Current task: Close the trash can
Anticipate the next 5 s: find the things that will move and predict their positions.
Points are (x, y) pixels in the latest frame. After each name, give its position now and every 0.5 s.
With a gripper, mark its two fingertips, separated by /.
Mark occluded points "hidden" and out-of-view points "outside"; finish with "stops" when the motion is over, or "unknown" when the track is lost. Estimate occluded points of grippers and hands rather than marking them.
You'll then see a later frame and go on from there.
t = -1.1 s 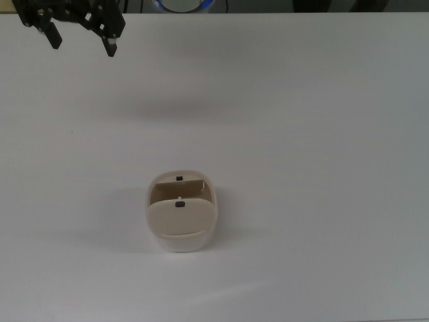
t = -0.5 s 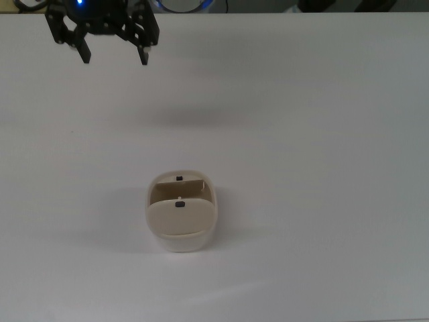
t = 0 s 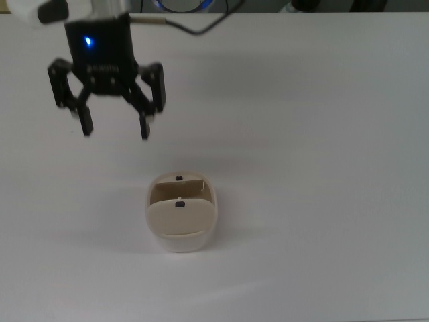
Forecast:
white trash can lid: (182, 217) (182, 217) (182, 217) (181, 210) (181, 203) stops
gripper: (90, 133)/(143, 136) (128, 205)/(152, 208) (147, 211)/(148, 211) (166, 210)/(167, 210) (167, 192)/(168, 192) (172, 189)/(173, 189) (176, 188)/(176, 188) (176, 188)/(177, 188) (158, 158)/(181, 159) (113, 77)/(162, 83) (95, 46)/(145, 52)

